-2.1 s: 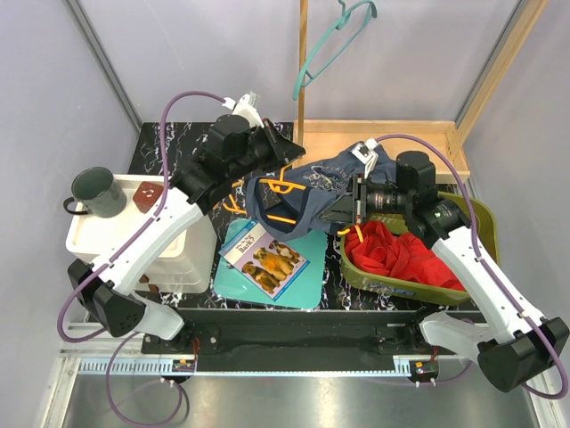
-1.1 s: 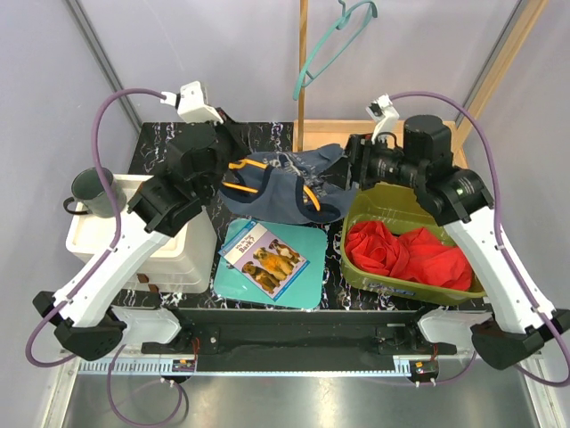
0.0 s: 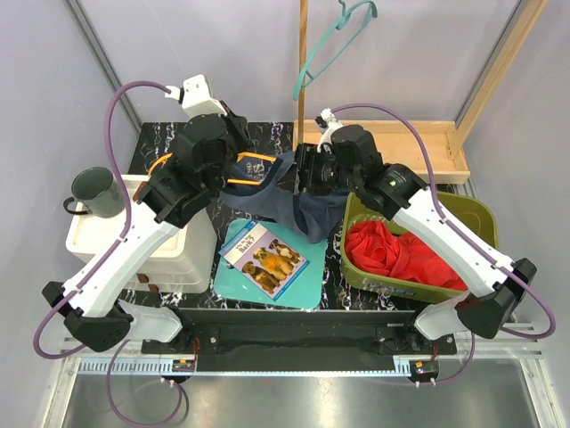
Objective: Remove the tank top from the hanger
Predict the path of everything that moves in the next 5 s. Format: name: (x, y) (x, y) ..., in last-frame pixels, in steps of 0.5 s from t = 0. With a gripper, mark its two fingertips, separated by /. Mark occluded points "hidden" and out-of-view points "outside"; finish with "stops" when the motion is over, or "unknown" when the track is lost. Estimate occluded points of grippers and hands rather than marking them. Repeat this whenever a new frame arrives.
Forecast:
navy blue tank top: (287, 192) (289, 192) (289, 190) (297, 184) (301, 187) (308, 187) (312, 186) (307, 176) (302, 179) (308, 187) (309, 192)
orange plastic hanger: (226, 169) (230, 168) (236, 171) (244, 161) (276, 143) (313, 159) (312, 158) (291, 162) (300, 142) (323, 150) (324, 155)
robot's left gripper: (241, 120)/(243, 119) (251, 124)/(253, 123) (252, 125)/(254, 125) (258, 117)/(259, 116) (259, 85)/(260, 84) (283, 99)/(284, 98) (277, 96)/(276, 95) (261, 105)/(261, 104) (258, 77)/(258, 76) (274, 88)/(274, 87) (281, 97)/(281, 96)
robot's right gripper: (278, 184)/(295, 184) (280, 175)/(292, 176) (296, 179)/(296, 179) (341, 166)/(341, 166) (331, 196)/(331, 196) (311, 171)/(311, 171) (310, 173)/(310, 173) (346, 147)/(346, 147) (304, 167)/(304, 167) (287, 162)/(287, 162) (301, 178)/(301, 178)

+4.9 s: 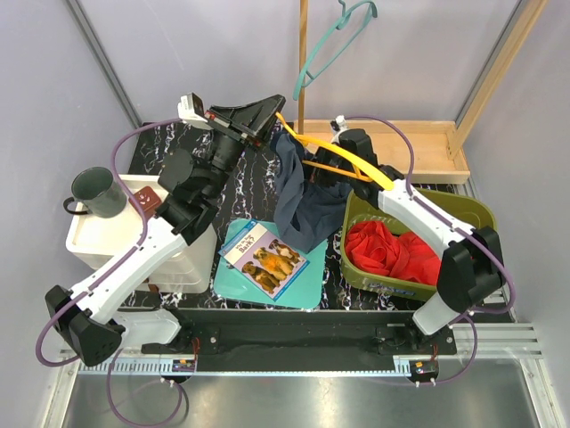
navy blue tank top: (309, 193) (306, 188) (299, 185) (297, 187) (294, 191) (305, 195) (308, 194) (306, 191) (307, 191) (307, 190) (303, 186)
orange plastic hanger: (327, 157) (306, 145) (288, 129) (293, 123) (286, 138) (315, 158) (326, 164) (316, 159) (314, 160) (319, 166) (328, 178)
robot's left gripper: (281, 97)/(281, 96) (271, 85)/(271, 85) (260, 78)/(261, 78) (260, 70)/(261, 70) (262, 75)/(263, 75) (317, 102)/(319, 103) (330, 110)/(339, 115) (262, 143)/(284, 156) (295, 164)/(314, 170) (299, 157)/(299, 157) (280, 146)/(280, 146)
robot's right gripper: (299, 176)/(299, 176) (305, 186)/(305, 186) (315, 212)/(315, 212) (319, 208)/(326, 208) (346, 195)/(371, 183) (320, 178)/(334, 164) (323, 185)/(323, 185) (320, 186)/(320, 186) (318, 186)/(318, 186) (322, 191)/(322, 191) (328, 201)/(328, 201)

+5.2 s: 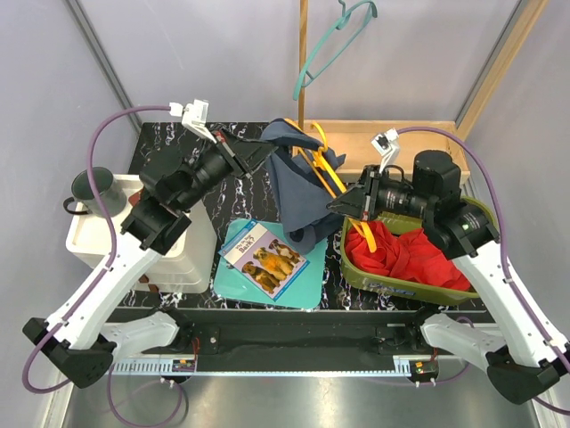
navy blue tank top: (302, 185) (291, 192) (294, 191) (295, 193) (293, 196) (293, 197) (293, 197) (293, 197) (294, 195) stops
orange plastic hanger: (330, 181) (348, 212) (395, 148) (405, 66) (415, 36) (431, 34) (430, 38) (427, 39) (423, 39) (426, 41) (430, 44)
robot's left gripper: (275, 142)/(275, 142) (253, 126)/(253, 126) (258, 137)/(258, 137) (257, 148)/(257, 148) (254, 156)/(254, 156) (255, 158)/(255, 158) (257, 159)/(257, 159) (258, 159)/(258, 159) (260, 148)/(260, 148) (278, 130)/(278, 130) (286, 125)/(286, 125)
robot's right gripper: (328, 205)/(328, 205) (358, 251)/(358, 251) (380, 177)/(380, 177) (384, 82)/(384, 82) (403, 46)/(403, 46) (418, 48)/(418, 48) (411, 51)/(412, 52) (394, 63)/(421, 80) (382, 168)/(409, 181) (338, 211)/(362, 204) (299, 203)/(322, 185)

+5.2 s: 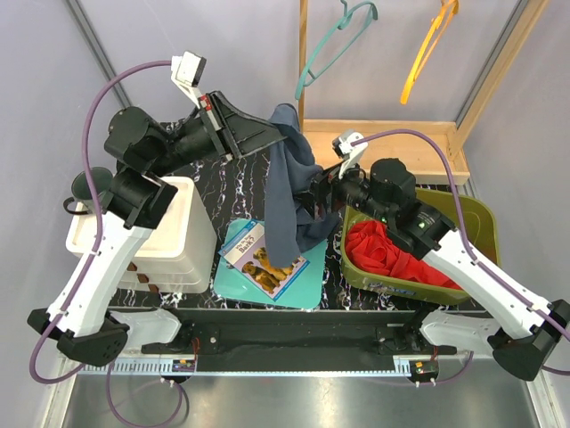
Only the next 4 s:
navy blue tank top: (297, 192) (304, 195) (340, 185) (418, 151) (453, 199) (423, 228) (400, 247) (397, 255) (399, 255)
robot's left gripper: (288, 129)/(288, 129) (301, 139)/(301, 139) (280, 126)/(286, 130) (251, 134)/(261, 136) (258, 134)/(269, 133) (262, 139)/(272, 137) (267, 151)/(277, 147) (258, 164)/(266, 163) (263, 206)/(274, 202)
robot's right gripper: (295, 193)/(320, 174) (290, 188)/(298, 176) (341, 160)/(341, 160) (478, 100)/(478, 100) (482, 138)/(482, 138) (373, 239)/(373, 239) (407, 249)/(411, 251) (389, 232)/(423, 245) (300, 189)/(327, 191)

